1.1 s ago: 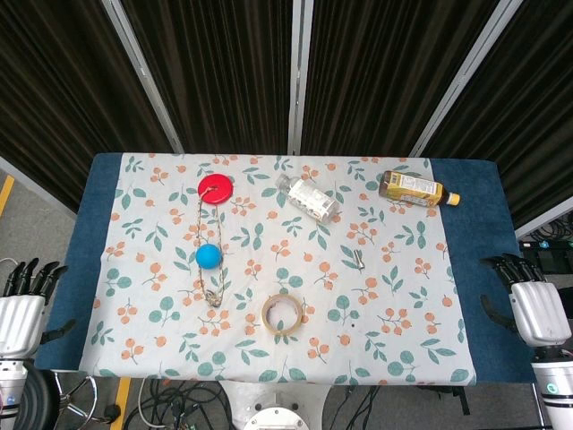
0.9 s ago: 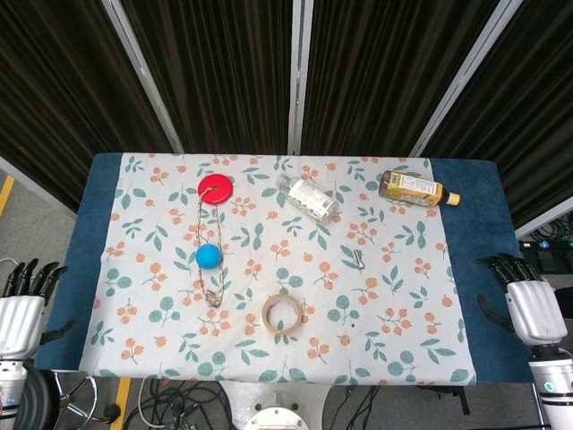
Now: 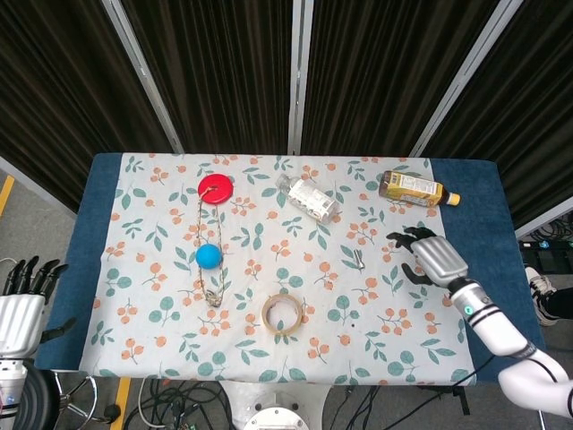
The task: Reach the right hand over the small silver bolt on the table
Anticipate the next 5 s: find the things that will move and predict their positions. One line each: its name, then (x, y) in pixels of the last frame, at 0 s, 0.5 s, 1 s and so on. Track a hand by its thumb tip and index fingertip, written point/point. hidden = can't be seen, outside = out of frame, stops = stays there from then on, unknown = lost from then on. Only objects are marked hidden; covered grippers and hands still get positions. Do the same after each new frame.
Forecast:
right robot hand: (403, 264)/(387, 236) (367, 260)/(349, 232) (353, 268)/(335, 241) (347, 269)/(330, 253) (345, 267)/(335, 257) (344, 268)/(338, 262) (345, 269)/(341, 264) (345, 269)/(343, 266) (348, 269)/(345, 264) (357, 266)/(355, 261) (358, 262)/(352, 254)

